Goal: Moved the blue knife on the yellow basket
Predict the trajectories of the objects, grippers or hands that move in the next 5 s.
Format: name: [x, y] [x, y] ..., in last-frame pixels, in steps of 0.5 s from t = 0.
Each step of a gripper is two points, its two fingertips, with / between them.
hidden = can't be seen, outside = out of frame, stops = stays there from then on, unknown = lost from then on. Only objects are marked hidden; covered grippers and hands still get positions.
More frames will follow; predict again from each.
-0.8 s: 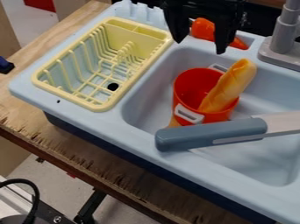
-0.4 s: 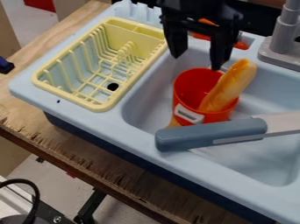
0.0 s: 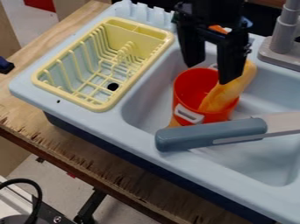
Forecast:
blue-handled toy knife: [238, 131] [238, 131] [238, 131] [238, 131] [238, 131] [240, 123] [232, 119] [192, 85] [154, 54] [129, 47] [115, 44]
black robot gripper: [191, 66]/[225, 83] [203, 87]/[235, 113] [215, 107]/[245, 143] [211, 113]/[240, 150] [211, 121]/[239, 154] [219, 128]/[233, 146] [213, 125]/[227, 143] [173, 94]/[187, 110] [135, 65]/[151, 76] [114, 56]/[133, 65] [102, 53]/[123, 58]

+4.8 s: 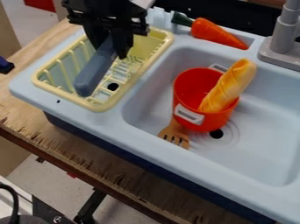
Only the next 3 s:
blue-handled toy knife: [114, 43] [116, 46] [119, 49] [119, 52] [117, 55] stops
black robot gripper: [101, 51]/[122, 58] [104, 54]/[126, 57] [108, 58]/[130, 57] [105, 61]/[134, 60] [98, 62]/[141, 61] [98, 45]/[143, 45] [129, 38]/[174, 46]

